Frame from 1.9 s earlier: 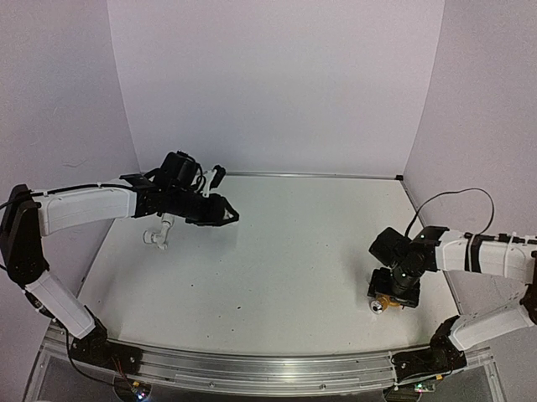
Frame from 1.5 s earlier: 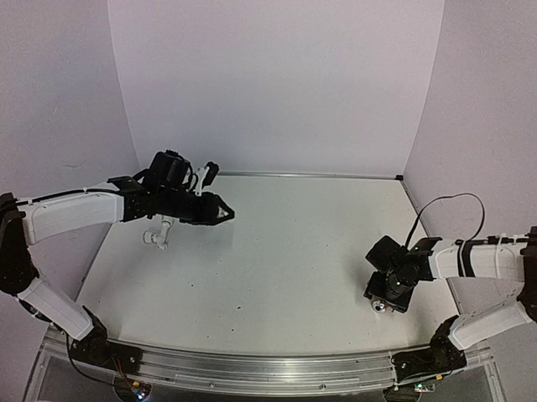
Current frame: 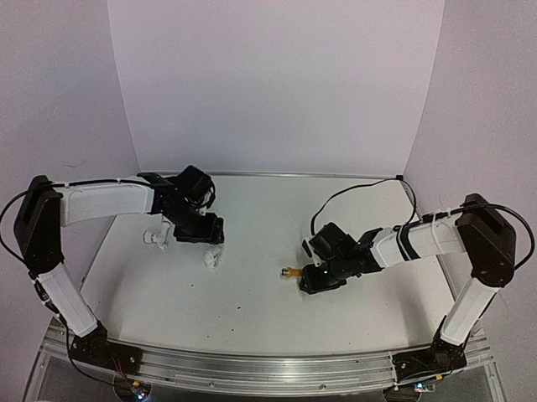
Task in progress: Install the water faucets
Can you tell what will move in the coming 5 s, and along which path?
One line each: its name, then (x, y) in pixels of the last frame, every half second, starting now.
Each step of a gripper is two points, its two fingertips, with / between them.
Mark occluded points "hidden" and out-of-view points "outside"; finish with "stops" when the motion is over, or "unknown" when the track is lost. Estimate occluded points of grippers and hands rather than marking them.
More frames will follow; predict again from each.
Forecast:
orange faucet with chrome-capped knob: (302, 276) (284, 246) (283, 242) (283, 232) (284, 226) (286, 227) (302, 239) (313, 246) (316, 244) (315, 245) (307, 215)
white plastic elbow fitting: (213, 256) (213, 256) (213, 256) (213, 256) (213, 256) (213, 256) (213, 256) (213, 256) (213, 256) (213, 256) (227, 193)
left gripper: (222, 242)/(220, 235) (250, 235)/(265, 226) (269, 241)/(273, 236) (268, 233)/(269, 229) (268, 224)/(269, 221) (265, 224)/(266, 221) (238, 229)/(239, 225) (217, 238)/(223, 236) (209, 255)/(223, 259) (209, 258)/(220, 262) (231, 197)/(236, 190)
right gripper: (301, 286)/(302, 274) (280, 258)/(285, 245) (275, 253)/(281, 241) (269, 242)/(278, 232) (270, 227)/(274, 221) (272, 222)/(274, 219) (290, 234)/(293, 230) (302, 241)/(306, 236) (305, 240)/(309, 235) (303, 241)/(307, 235) (294, 213)/(300, 205)

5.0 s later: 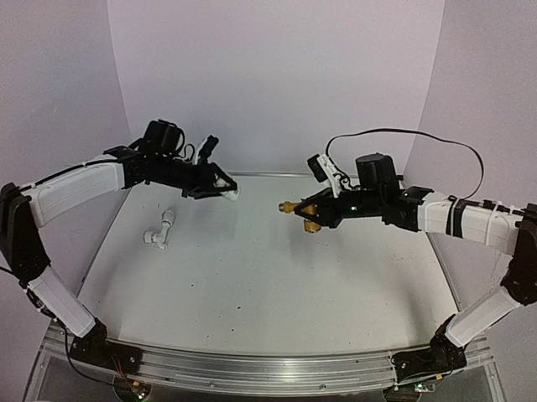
orange faucet with chrome-capped knob: (306, 214) (282, 171) (275, 166) (270, 164) (266, 163) (259, 163) (253, 164) (271, 171) (271, 180) (266, 183) (264, 190)
white plastic elbow fitting: (227, 189) (231, 158) (227, 156) (225, 155) (221, 152) (214, 146) (206, 139) (231, 150) (231, 163) (225, 167) (229, 172)
left gripper: (232, 193)/(237, 186) (232, 167)/(237, 150) (229, 165)/(233, 147) (227, 164)/(230, 146) (228, 164)/(228, 148) (230, 165)/(224, 151) (232, 165)/(220, 154) (220, 170)/(214, 159) (228, 175)/(227, 156) (233, 177)/(237, 162) (236, 182)/(240, 166)
right gripper: (294, 211)/(300, 203) (270, 173)/(274, 159) (262, 169)/(266, 155) (258, 166)/(261, 152) (254, 163)/(257, 150) (246, 158)/(249, 149) (239, 153)/(241, 148) (260, 163)/(263, 158) (258, 174)/(262, 167) (254, 177)/(257, 171) (253, 186)/(257, 175)

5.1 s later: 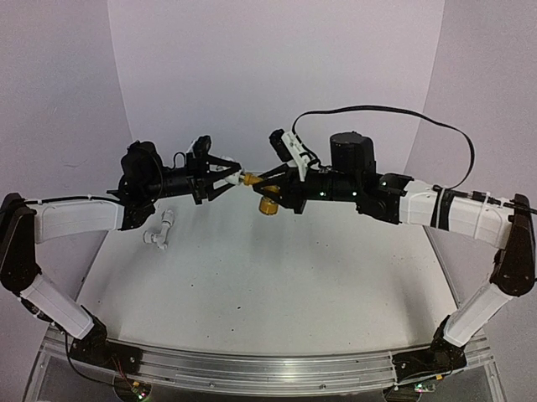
orange faucet with chrome-capped knob: (264, 191) (263, 197) (255, 184) (246, 164) (251, 166) (245, 161) (238, 162) (241, 166) (241, 160) (241, 153) (240, 145)
white plastic elbow fitting: (230, 173) (228, 185) (217, 163) (207, 134) (215, 133) (204, 138) (201, 155) (207, 161) (205, 151) (202, 139) (199, 128)
left gripper: (237, 183)/(241, 167) (236, 195)/(239, 176) (228, 170)/(228, 161) (220, 143)/(217, 138) (226, 144)/(222, 137) (217, 140)/(213, 147) (209, 166)/(213, 149) (214, 171)/(218, 154) (212, 161)/(216, 144) (210, 150)/(214, 134) (208, 139)/(212, 123)
right gripper: (253, 187)/(258, 176) (250, 198)/(254, 185) (242, 180)/(246, 171) (236, 153)/(238, 157) (250, 153)/(244, 168) (282, 166)/(274, 193) (253, 187)/(267, 153) (234, 182)/(249, 156) (245, 175)/(260, 152) (258, 168)/(272, 148) (271, 161)/(284, 143)

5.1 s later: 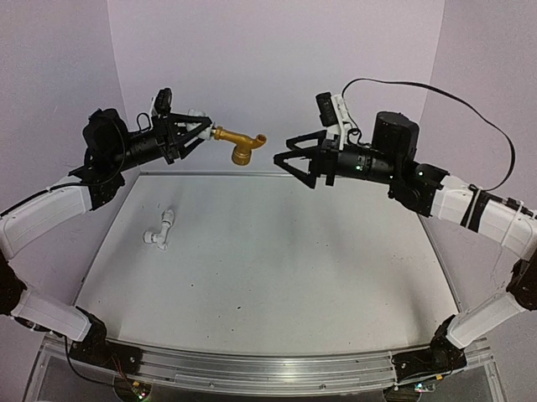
orange faucet with chrome-capped knob: (240, 144) (249, 163) (257, 168) (273, 151) (300, 151) (291, 170) (287, 170) (278, 156) (251, 135) (244, 152) (246, 160)
white plastic elbow fitting: (199, 126) (210, 146) (219, 147) (231, 123) (254, 144) (246, 170) (241, 167) (234, 152) (210, 133) (205, 153) (206, 160)
left gripper: (207, 137)/(211, 121) (218, 157)/(222, 141) (227, 159)/(231, 142) (236, 140)/(242, 122) (213, 183)/(227, 155) (245, 203)/(245, 165) (253, 179)/(252, 163) (247, 163)/(245, 157) (224, 142)/(221, 137) (217, 165)/(216, 151) (218, 172)/(216, 159)
right gripper: (274, 159)/(286, 142) (252, 169)/(262, 156) (247, 164)/(252, 160) (265, 140)/(262, 148) (291, 144)/(293, 140) (281, 171)/(284, 159) (276, 170)/(278, 159) (277, 159)/(281, 149) (284, 164)/(289, 139) (261, 197)/(274, 155) (246, 178)/(258, 137)

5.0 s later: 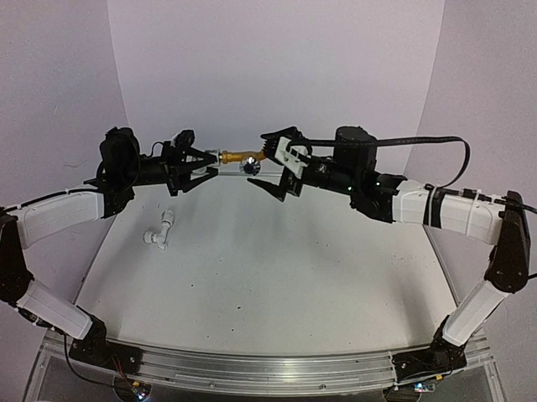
orange faucet with chrome-capped knob: (246, 160) (245, 161) (245, 161) (244, 162) (244, 162) (247, 167) (252, 175) (260, 181) (266, 164) (268, 166) (270, 174)
white plastic elbow fitting: (206, 160) (206, 160) (205, 160) (204, 159) (203, 155) (207, 161) (214, 175) (221, 180) (225, 166) (228, 165) (231, 171)
left gripper: (218, 172)/(216, 158) (217, 172)/(216, 159) (217, 171)/(215, 159) (216, 171)/(215, 159) (217, 166)/(215, 160) (221, 173)/(220, 166) (226, 186)/(227, 177) (232, 195)/(232, 183) (237, 177)/(236, 173) (240, 177)/(241, 170) (243, 185)/(243, 174)
right gripper: (248, 179)/(261, 136) (246, 178)/(258, 140) (248, 180)/(260, 142) (251, 182)/(262, 145) (245, 168)/(252, 151) (260, 163)/(270, 144) (286, 168)/(304, 131) (252, 196)/(262, 165) (253, 178)/(256, 172) (274, 179)/(284, 159) (268, 183)/(279, 158)

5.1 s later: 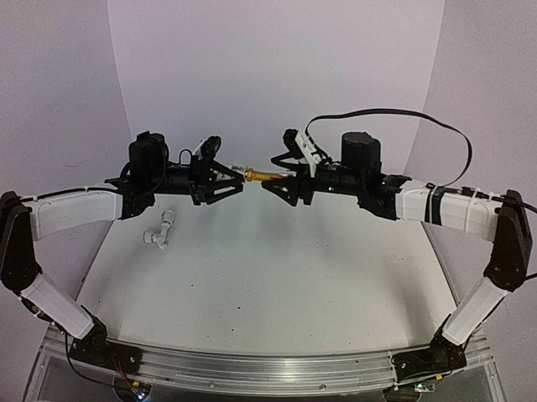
orange faucet with chrome-capped knob: (270, 177) (260, 168) (254, 170) (257, 187) (256, 187) (255, 182) (255, 182) (256, 184) (255, 188) (254, 191) (250, 204)
white plastic elbow fitting: (232, 174) (222, 165) (216, 165) (219, 179) (220, 180) (217, 177) (216, 177) (218, 179) (219, 183) (215, 191) (210, 199)
left gripper: (243, 188)/(243, 177) (235, 178)/(234, 170) (229, 177)/(228, 170) (231, 192)/(231, 180) (231, 195)/(232, 183) (229, 192)/(229, 183) (228, 190)/(228, 181) (229, 194)/(229, 180) (229, 198)/(229, 187) (226, 204)/(225, 200) (221, 214)/(219, 209)
right gripper: (261, 184)/(271, 160) (273, 175)/(278, 152) (273, 180)/(280, 151) (251, 210)/(266, 166) (243, 214)/(248, 175) (234, 209)/(237, 188) (241, 213)/(244, 183) (254, 214)/(256, 173) (248, 202)/(246, 183) (243, 193)/(246, 183) (239, 189)/(239, 198)

